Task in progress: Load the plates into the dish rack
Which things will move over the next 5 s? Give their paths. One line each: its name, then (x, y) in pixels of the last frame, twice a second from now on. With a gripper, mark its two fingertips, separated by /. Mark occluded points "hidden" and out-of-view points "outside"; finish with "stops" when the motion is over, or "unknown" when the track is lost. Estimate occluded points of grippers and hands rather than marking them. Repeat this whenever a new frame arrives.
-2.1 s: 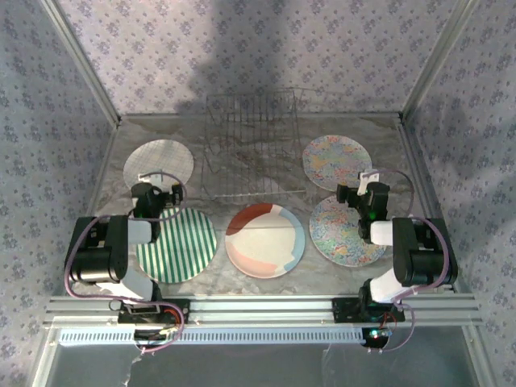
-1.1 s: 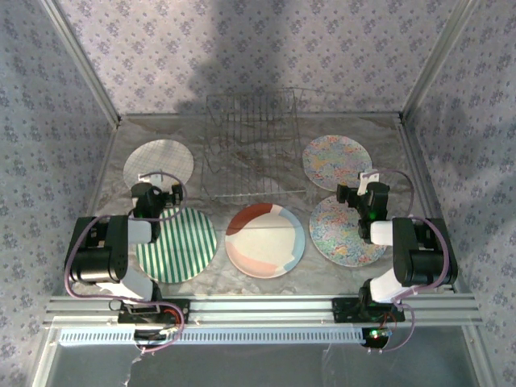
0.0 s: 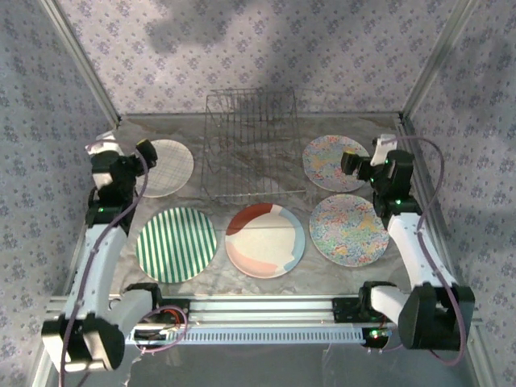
robot's left gripper: (113, 157)/(143, 143) (118, 204)/(135, 177) (127, 212)/(133, 183) (140, 207)/(145, 181) (147, 197)/(151, 175) (149, 198)/(152, 176) (148, 200)/(151, 178) (150, 201)/(153, 180) (152, 200)/(155, 182) (154, 195)/(155, 180) (155, 191)/(155, 190)
robot's right gripper: (348, 153)/(377, 155) (278, 139)/(308, 134) (240, 166)/(268, 158) (247, 161)/(273, 157) (249, 162)/(274, 158) (251, 163)/(276, 160) stops

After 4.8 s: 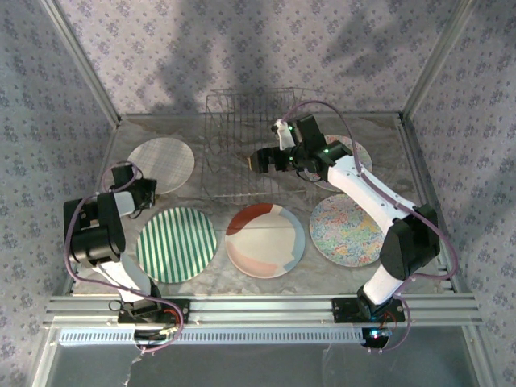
white grid-patterned plate: (160, 166) (162, 160) (159, 162) (156, 160) (154, 157) (148, 145) (147, 129) (164, 117) (195, 113) (224, 116) (236, 121)
robot's left gripper: (154, 194)/(155, 185) (154, 186)/(154, 186) (149, 184)/(149, 184) (143, 178)/(143, 178) (140, 172)/(140, 172) (134, 164)/(134, 163) (127, 150)/(127, 150) (139, 140)/(139, 139) (161, 134)/(161, 134) (187, 131)/(187, 131) (197, 134)/(197, 133)
robot's right gripper: (253, 163)/(277, 160) (253, 163)/(277, 160) (252, 164)/(277, 161) (252, 164)/(276, 161) (252, 164)/(276, 161) (252, 159)/(276, 156) (261, 148)/(281, 148) (272, 134)/(286, 140) (271, 134)/(282, 140) (271, 134)/(280, 138) (275, 131)/(282, 134)

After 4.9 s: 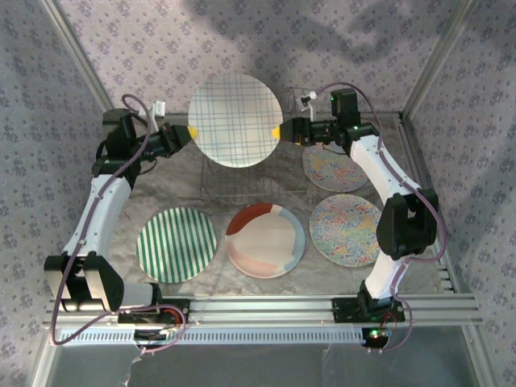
white grid-patterned plate: (235, 120) (239, 125) (239, 124) (239, 127) (245, 126) (277, 115) (290, 108) (291, 103) (290, 104) (287, 109) (285, 114)
robot's left gripper: (196, 133)/(196, 133) (199, 136)/(199, 135) (199, 136)/(200, 136) (198, 138)/(199, 137) (183, 138)/(200, 128) (153, 139)/(179, 129) (141, 143)/(168, 133) (145, 150)/(171, 139) (146, 154)/(171, 144) stops
robot's right gripper: (273, 133)/(281, 136) (278, 124)/(283, 126) (280, 125)/(281, 125) (280, 128)/(280, 128) (285, 125)/(285, 125) (303, 121)/(304, 121) (312, 102)/(312, 102) (301, 101)/(301, 101) (296, 102)/(297, 103) (290, 112)/(290, 113) (283, 112)/(294, 113)

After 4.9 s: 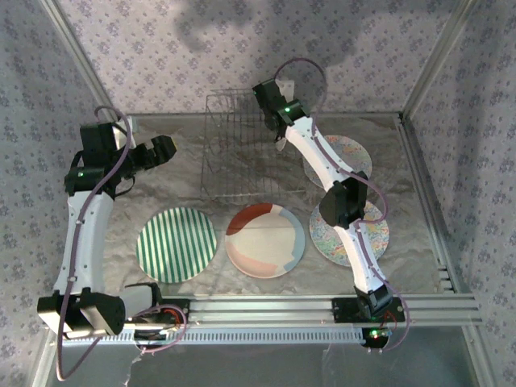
robot's left gripper: (147, 157)/(172, 146) (149, 162)/(172, 150) (137, 204)/(163, 187) (169, 251)/(190, 233) (202, 237)/(226, 227) (220, 234)/(243, 228) (223, 239)/(248, 235) (226, 241)/(251, 239) stops
robot's right gripper: (285, 112)/(292, 113) (282, 105)/(308, 107) (298, 121)/(332, 123) (297, 222)/(322, 227) (292, 239)/(315, 247) (288, 240)/(309, 248) (289, 241)/(310, 251) (289, 241)/(309, 251) (287, 241)/(307, 251) stops

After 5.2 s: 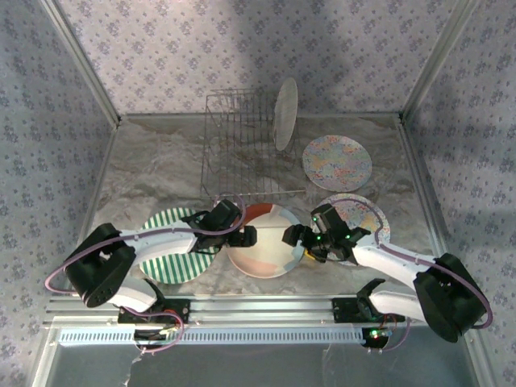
cream plate with red, blue and pink patches: (265, 240) (265, 240) (266, 240) (267, 238) (270, 237) (274, 236) (281, 238) (286, 242) (281, 206) (278, 134) (275, 90)
robot's left gripper: (226, 238)/(252, 237) (228, 237)/(254, 237) (228, 237)/(254, 237) (228, 237)/(254, 237) (231, 239)/(257, 239) (232, 239)/(258, 239) (228, 234)/(254, 233) (209, 220)/(235, 217) (186, 208)/(214, 201) (170, 190)/(197, 179) (163, 178)/(191, 167)
robot's right gripper: (285, 240)/(304, 252) (284, 240)/(303, 251) (284, 237)/(302, 249) (286, 236)/(300, 245) (289, 238)/(296, 243) (296, 240)/(298, 241) (304, 242)/(305, 243) (310, 243)/(311, 244) (307, 206)/(309, 207) (296, 124)/(297, 124) (286, 90)/(288, 90)

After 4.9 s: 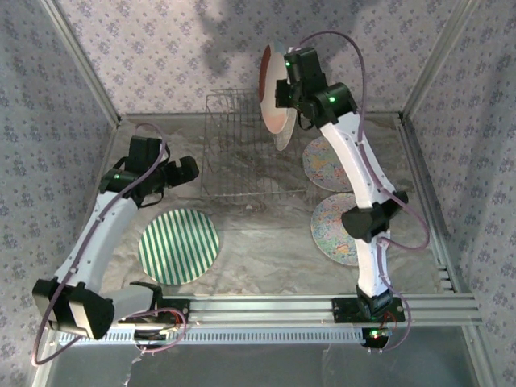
cream plate with red, blue and pink patches: (275, 88) (273, 96) (271, 105) (268, 112) stops
robot's left gripper: (164, 180)/(192, 169) (162, 178)/(191, 170) (163, 177)/(192, 169) (165, 178)/(194, 172) (168, 186)/(196, 180) (167, 188)/(195, 181) (163, 194)/(191, 185) (146, 217)/(173, 200) (140, 239)/(166, 220) (141, 247)/(163, 225) (142, 243)/(164, 222)
robot's right gripper: (287, 89)/(289, 89) (280, 101)/(281, 101) (279, 102)/(280, 102) (273, 111)/(274, 111) (267, 113)/(276, 114) (257, 109)/(278, 109) (259, 94)/(291, 95) (256, 121)/(288, 119) (237, 195)/(262, 190) (223, 245)/(246, 243) (215, 251)/(237, 252)

